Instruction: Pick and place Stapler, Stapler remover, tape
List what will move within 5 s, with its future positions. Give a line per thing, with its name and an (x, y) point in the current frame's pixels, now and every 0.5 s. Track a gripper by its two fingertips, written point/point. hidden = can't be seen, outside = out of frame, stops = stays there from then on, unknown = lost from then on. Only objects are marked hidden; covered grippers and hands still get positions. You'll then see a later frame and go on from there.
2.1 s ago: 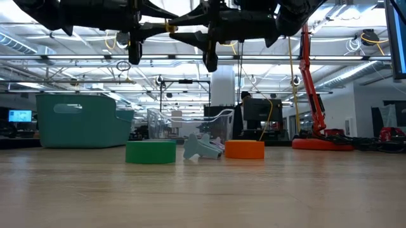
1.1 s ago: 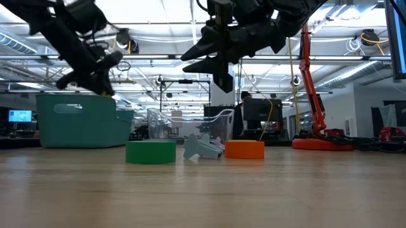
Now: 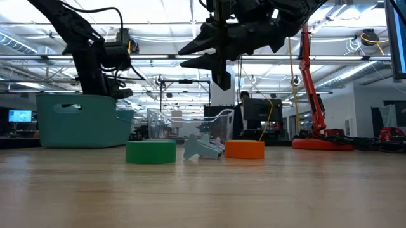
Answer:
robot's left gripper: (107, 130)/(111, 129) (109, 129)/(114, 128) (106, 129)/(118, 127) (128, 61)/(136, 49) (122, 17)/(124, 0) (114, 9)/outside (102, 22)/(98, 4) (96, 43)/(90, 26) (94, 54)/(88, 38) (92, 58)/(86, 42) (92, 58)/(86, 42)
robot's right gripper: (182, 56)/(184, 66) (181, 56)/(184, 65) (180, 53)/(182, 63) (185, 54)/(186, 64) (183, 52)/(184, 62) (197, 37)/(198, 45) (238, 51)/(239, 56) (260, 73)/(261, 78) (274, 53)/(274, 60) (280, 48)/(280, 54) (277, 59)/(277, 66)

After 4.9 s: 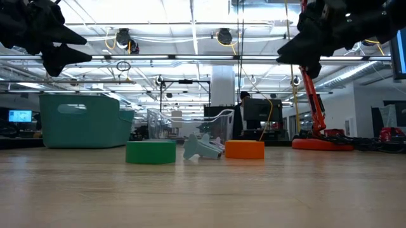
yellow tape roll: (242, 146) (242, 146) (242, 146) (242, 146) (242, 146) (242, 146) (242, 146) (242, 146) (242, 146) (243, 146) (245, 138)
robot's right gripper: (278, 52)/(277, 59) (270, 72)/(269, 78) (261, 86)/(261, 91) (255, 95)/(254, 100) (253, 105)/(251, 109) (249, 114)/(248, 116) (250, 116)/(248, 117) (240, 127)/(239, 127) (246, 133)/(243, 133) (248, 151)/(245, 149) (246, 149)/(246, 149)

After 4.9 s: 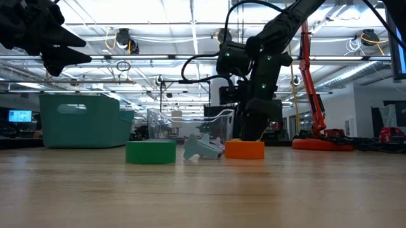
yellow tape roll: (245, 146) (247, 108) (257, 27) (270, 4) (269, 0) (237, 44) (223, 70) (216, 70) (215, 94) (214, 117) (214, 123)
robot's right gripper: (247, 151)/(247, 151) (244, 112)/(245, 112) (251, 18)/(251, 22) outside outside (231, 43)/(232, 44) (217, 69)/(218, 69) (210, 68)/(211, 68) (206, 90)/(207, 90) (207, 116)/(208, 116) (210, 120)/(211, 121)

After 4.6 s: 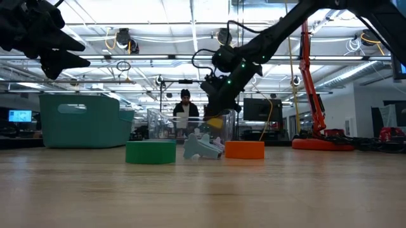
yellow tape roll: (214, 122) (214, 123) (215, 124) (215, 125) (214, 125) (214, 126) (214, 130) (214, 136) (214, 141) stops
robot's left gripper: (90, 63)/(84, 49) (90, 63)/(84, 49) (90, 63)/(84, 49) (90, 63)/(84, 49) (90, 63)/(84, 49) (90, 63)/(84, 49) (90, 63)/(84, 49) (90, 63)/(84, 49) (90, 63)/(85, 48) (95, 43)/(89, 24) (103, 32)/(99, 12)
robot's right gripper: (207, 118)/(208, 119) (210, 121)/(211, 121) (209, 122)/(210, 122) (208, 121)/(210, 122) (207, 121)/(210, 122) (209, 123)/(212, 124) (209, 123)/(213, 124) (202, 92)/(207, 95) (222, 42)/(223, 50) (261, 33)/(261, 38) (287, 24)/(287, 28)

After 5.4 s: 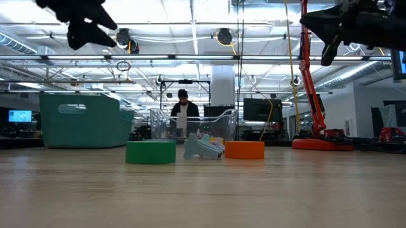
blue tape roll: (159, 146) (159, 146) (159, 146) (159, 146) (159, 146) (159, 146) (159, 146) (159, 146) (158, 96) hidden hidden
robot's left gripper: (117, 44)/(117, 27) (142, 49)/(146, 36) (146, 81)/(151, 71) (166, 89)/(172, 82) (162, 93)/(173, 89) (157, 126)/(168, 123) (149, 146)/(158, 147) (152, 153)/(155, 154) (148, 114)/(149, 114) outside outside
robot's right gripper: (299, 18)/(298, 21) (303, 25)/(301, 28) (303, 55)/(303, 55) (306, 79)/(306, 80) (306, 79)/(306, 80) (306, 79)/(306, 80) (305, 78)/(305, 79) stops

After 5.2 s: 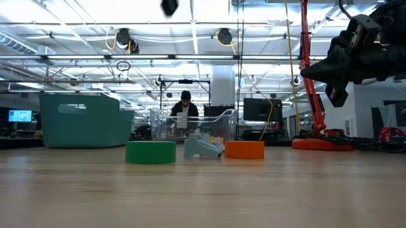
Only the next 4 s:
blue tape roll: hidden (181, 58) (180, 79) (179, 105) (178, 130) (177, 134) (177, 138) stops
robot's left gripper: outside (181, 57)/(182, 56) (180, 94)/(182, 93) (178, 120)/(179, 120) (176, 132)/(178, 133) (176, 134)/(177, 134) (175, 133)/(178, 134) (173, 114)/(178, 114) (169, 53)/(173, 48)

